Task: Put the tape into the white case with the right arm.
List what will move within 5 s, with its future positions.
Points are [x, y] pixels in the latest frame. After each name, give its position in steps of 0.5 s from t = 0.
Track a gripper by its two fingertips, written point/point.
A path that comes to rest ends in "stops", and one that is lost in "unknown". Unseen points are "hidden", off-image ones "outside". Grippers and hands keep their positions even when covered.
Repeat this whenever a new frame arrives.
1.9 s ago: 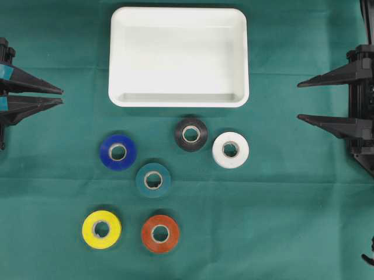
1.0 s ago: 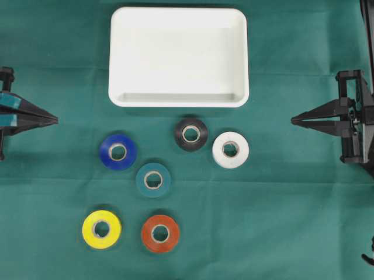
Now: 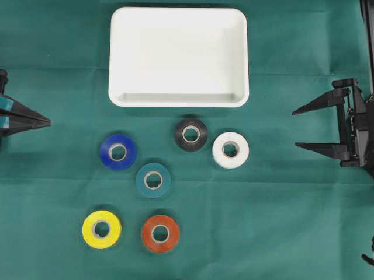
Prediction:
robot's left gripper: [50, 122]/[50, 122] [50, 122]/[50, 123] [50, 122]/[50, 123] [49, 122]/[49, 122] [44, 120]/[44, 120] [43, 118]/[43, 118] stops
robot's right gripper: [300, 141]/[298, 116] [306, 162]/[300, 137] [298, 163]/[292, 138] [237, 177]/[231, 152] [164, 195]/[158, 170] [120, 214]/[114, 188] [100, 227]/[95, 200] [97, 224]/[95, 198] [101, 225]/[100, 198] [100, 225]/[99, 200] [100, 217]/[100, 212]

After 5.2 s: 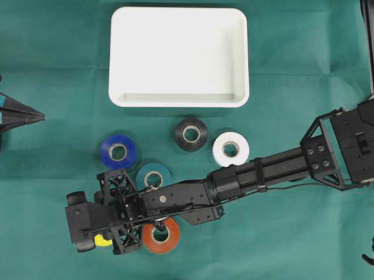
yellow tape roll: [103, 228] [96, 229] [85, 182] [83, 114] [90, 73] [127, 74] [163, 76] [199, 77] [214, 75] [216, 79] [216, 79]
robot's right gripper: [101, 216]/[101, 211] [92, 216]/[92, 211] [85, 168]/[85, 163] [85, 97]/[86, 92] [92, 59]/[94, 55] [119, 54]/[121, 50] [162, 59]/[163, 55] [201, 65]/[202, 61] [218, 63]/[219, 59] [217, 76]/[227, 51] [233, 74]/[243, 48]

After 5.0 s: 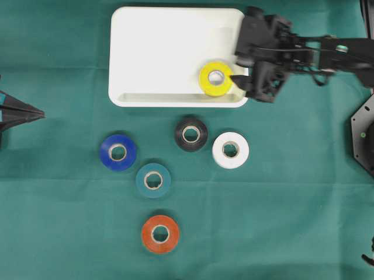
robot's right gripper: [231, 74]/[241, 48] [273, 88]/[281, 60] [291, 97]/[298, 68] [293, 138]/[292, 108] [293, 148]/[290, 119] [259, 169]/[254, 140] [239, 174]/[233, 146] [242, 173]/[238, 146] [234, 175]/[230, 149] [231, 163]/[230, 159] [229, 164]/[228, 160]

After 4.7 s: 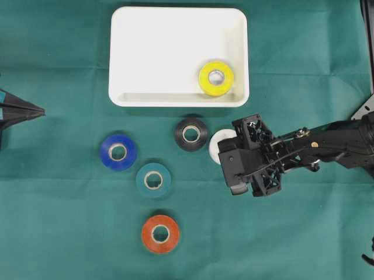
white tape roll: [227, 147] [223, 147] [206, 150] [168, 158] [153, 132] [147, 82] stops
robot's right gripper: [231, 163]/[230, 158] [227, 165]/[226, 160] [217, 165]/[216, 160] [168, 176]/[167, 171] [156, 151]/[156, 147] [149, 90]/[150, 85] [146, 84]/[147, 79] [143, 93]/[148, 70] [183, 90]/[188, 68] [230, 102]/[233, 80] [264, 112]/[268, 91]

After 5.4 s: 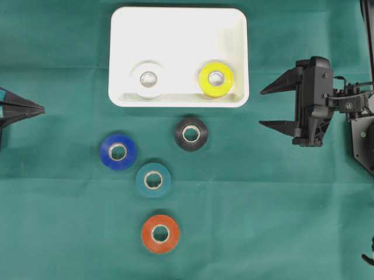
teal tape roll: [153, 180] [153, 180] [153, 180] [153, 180] [153, 180] [153, 180] [153, 180] [153, 180] [153, 180] [153, 177] [151, 168]
robot's right gripper: [263, 117]/[266, 96] [265, 135]/[266, 113] [271, 159]/[268, 136] [250, 162]/[247, 140] [187, 169]/[185, 146] [153, 172]/[152, 150] [150, 174]/[149, 152] [150, 175]/[149, 153] [149, 174]/[149, 153] [150, 166]/[150, 163] [149, 158]/[149, 154]

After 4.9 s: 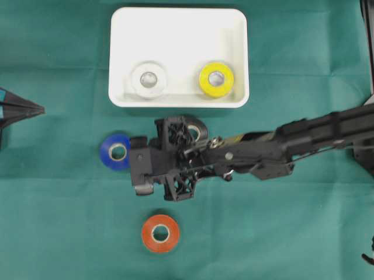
teal tape roll: [152, 174] [148, 148] [146, 115] [145, 81] [143, 48] [142, 40] stops
robot's right gripper: [150, 161]/[150, 157] [149, 145]/[149, 140] [146, 73]/[147, 69] [148, 36]/[150, 33] [147, 35]/[149, 31] [142, 47]/[155, 19] [171, 55]/[183, 26] [225, 72]/[237, 43] [268, 90]/[278, 61] [283, 97]/[293, 68] [286, 102]/[295, 72]

